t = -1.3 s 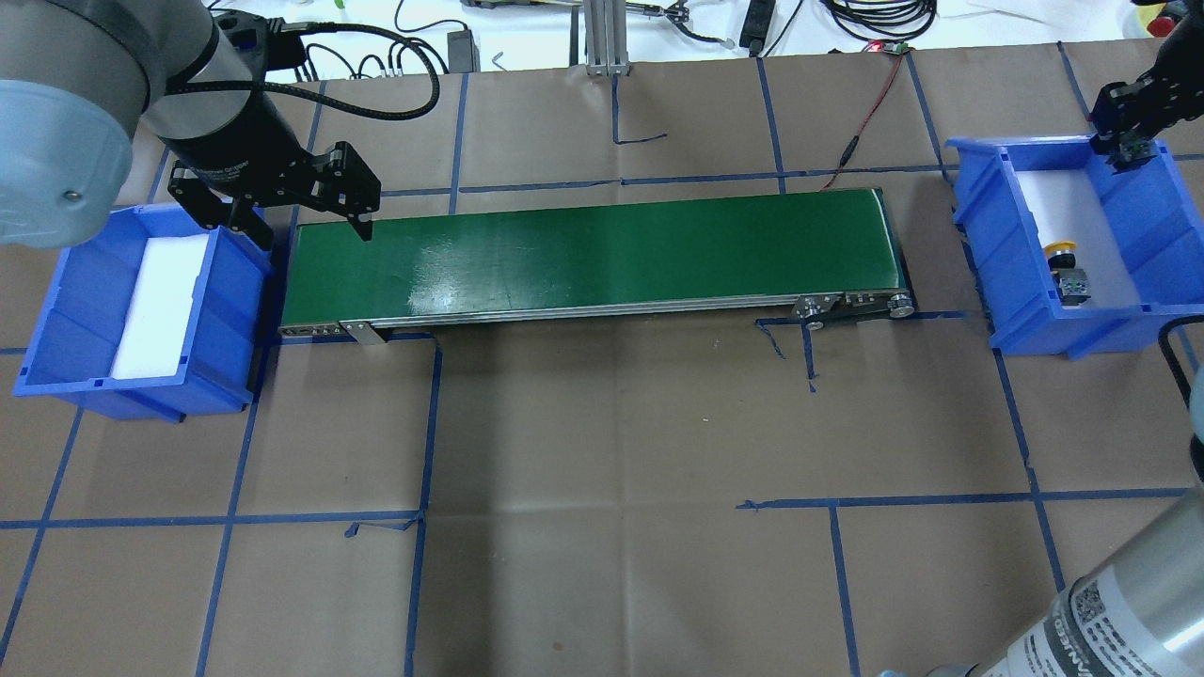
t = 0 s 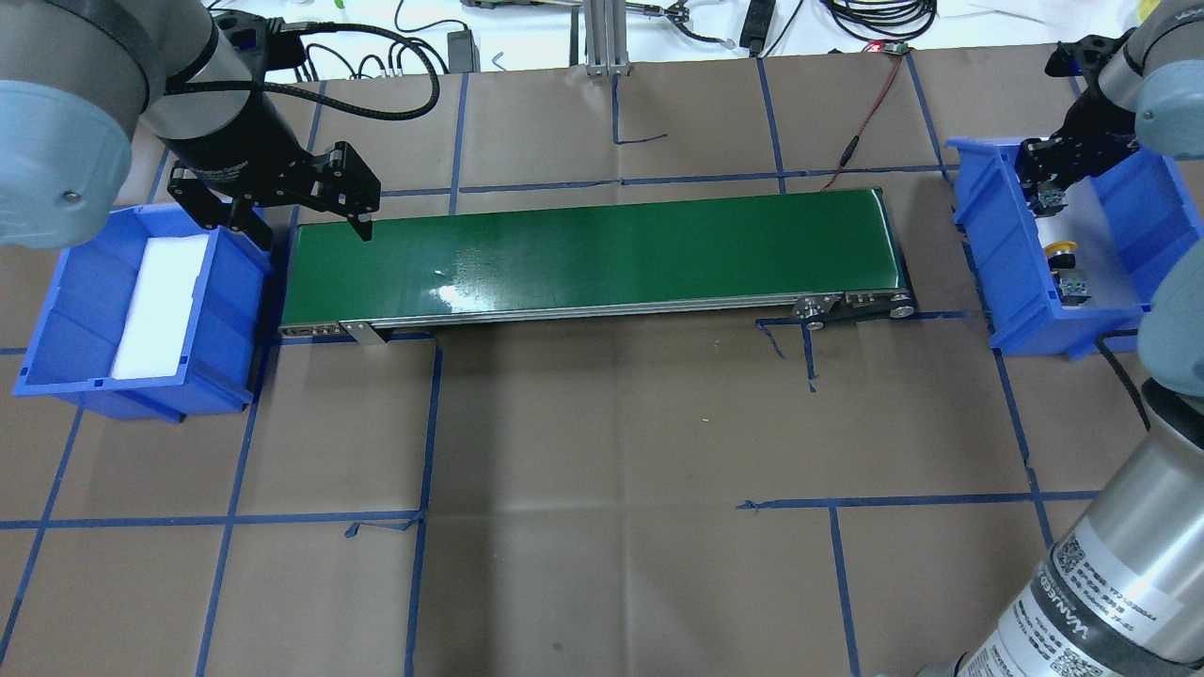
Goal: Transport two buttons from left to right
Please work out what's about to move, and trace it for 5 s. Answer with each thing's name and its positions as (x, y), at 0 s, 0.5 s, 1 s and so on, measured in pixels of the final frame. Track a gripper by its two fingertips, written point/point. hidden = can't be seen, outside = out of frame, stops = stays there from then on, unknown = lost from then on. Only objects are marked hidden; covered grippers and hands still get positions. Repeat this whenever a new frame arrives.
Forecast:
robot's right gripper: (1025, 190)/(1055, 188) (1025, 188)/(1063, 185) (1018, 175)/(1083, 171) (1047, 125)/(1121, 116) (970, 90)/(1058, 83) (807, 132)/(909, 123) (782, 214)/(885, 202) (819, 252)/(925, 244) (833, 255)/(940, 249) stops

